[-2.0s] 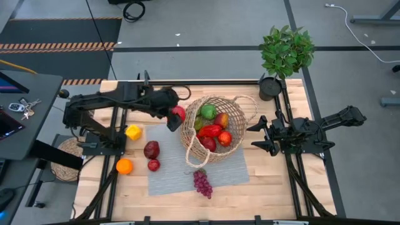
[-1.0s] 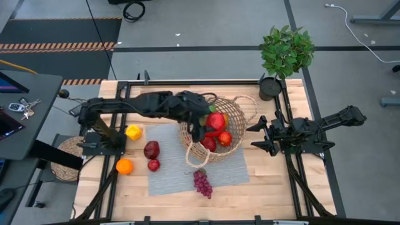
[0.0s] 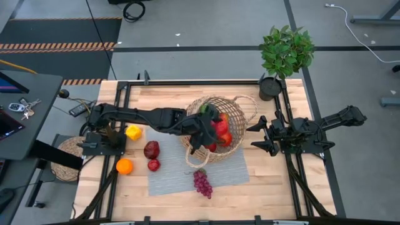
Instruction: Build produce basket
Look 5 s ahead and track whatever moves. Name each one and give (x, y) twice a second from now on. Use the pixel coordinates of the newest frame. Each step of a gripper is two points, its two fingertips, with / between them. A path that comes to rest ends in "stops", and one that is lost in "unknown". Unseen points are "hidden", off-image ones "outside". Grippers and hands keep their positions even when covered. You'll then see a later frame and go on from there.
red pomegranate: (219, 127) (220, 128) (224, 122) (225, 117) (219, 114) (219, 109) stops
robot's left gripper: (222, 120)/(215, 133) (224, 126)/(213, 132) (225, 119)/(219, 132) (230, 115)/(221, 123) (223, 109)/(215, 120) (226, 104)/(221, 116) (227, 114)/(230, 134) (191, 153)/(196, 175) (174, 162)/(182, 181) (145, 159)/(156, 171) (146, 161)/(156, 171)

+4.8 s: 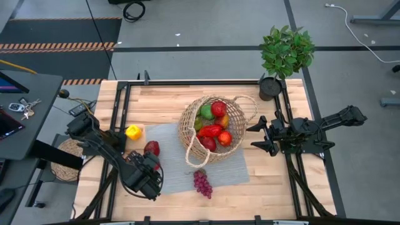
small red apple: (154, 165) (154, 165) (154, 165) (162, 168) (178, 176) (195, 173) (210, 153) (212, 146) (214, 140) (215, 135) (220, 120)
robot's left gripper: (145, 161)/(155, 172) (148, 163)/(158, 172) (149, 162)/(159, 172) (157, 168)/(163, 176) (179, 179)/(183, 190) (197, 173)/(197, 187) (215, 138)/(214, 153) (220, 131)/(214, 141) (222, 134)/(213, 135) (222, 130)/(213, 132) (223, 110)/(217, 121)

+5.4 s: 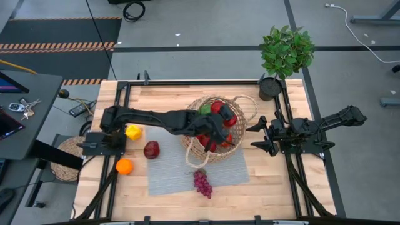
small red apple: (230, 119) (224, 116) (229, 122) (232, 128) stops
dark red apple: (152, 150) (152, 150) (152, 150) (152, 150) (152, 150) (152, 150) hidden (152, 150) (149, 154) (146, 158) (152, 153)
robot's left gripper: (234, 112)/(226, 118) (226, 108)/(220, 116) (219, 106)/(213, 119) (219, 94)/(217, 109) (182, 95)/(189, 114) (159, 107)/(169, 124) (158, 137)/(166, 150) (151, 141)/(161, 152) (150, 148)/(160, 157) (151, 150)/(158, 156) (158, 145)/(165, 152)

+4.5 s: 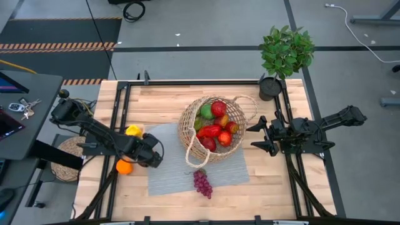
dark red apple: (146, 158) (152, 153) (167, 124) (180, 115) (192, 112) (200, 112) (205, 114) (212, 113) (217, 116) (228, 126) (221, 118)
robot's left gripper: (151, 150)/(158, 156) (158, 145)/(165, 152) (175, 122)/(182, 130) (193, 97)/(199, 108) (204, 100)/(207, 114) (215, 114)/(211, 119) (215, 117)/(210, 121) (215, 97)/(220, 110) (221, 107)/(226, 116) (238, 118)/(243, 130) (229, 113)/(231, 125)

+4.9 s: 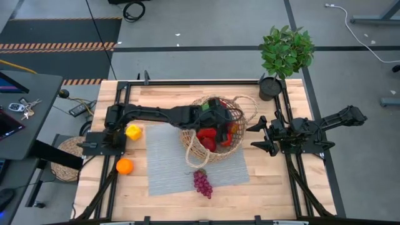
dark red apple: (222, 117) (217, 118) (213, 119) (210, 120) stops
robot's left gripper: (230, 114)/(233, 126) (225, 114)/(227, 126) (223, 108)/(226, 123) (194, 107)/(199, 120) (159, 110)/(167, 118) (144, 125)/(150, 133) (133, 124)/(138, 137) (137, 127)/(134, 142) (140, 127)/(130, 140) (140, 127)/(131, 140) (136, 127)/(130, 138)

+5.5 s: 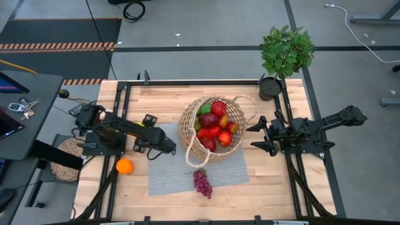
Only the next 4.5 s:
yellow bell pepper: (141, 129) (162, 109) (184, 111) (198, 118) (198, 127) (198, 116) (198, 101) (211, 119) (220, 123) (225, 125)
robot's left gripper: (145, 124)/(141, 135) (160, 103)/(165, 115) (182, 90)/(192, 103) (200, 107)/(201, 124) (204, 121)/(198, 131) (201, 104)/(201, 122) (195, 98)/(205, 106) (208, 115)/(217, 124) (222, 123)/(230, 133) (221, 122)/(229, 132)

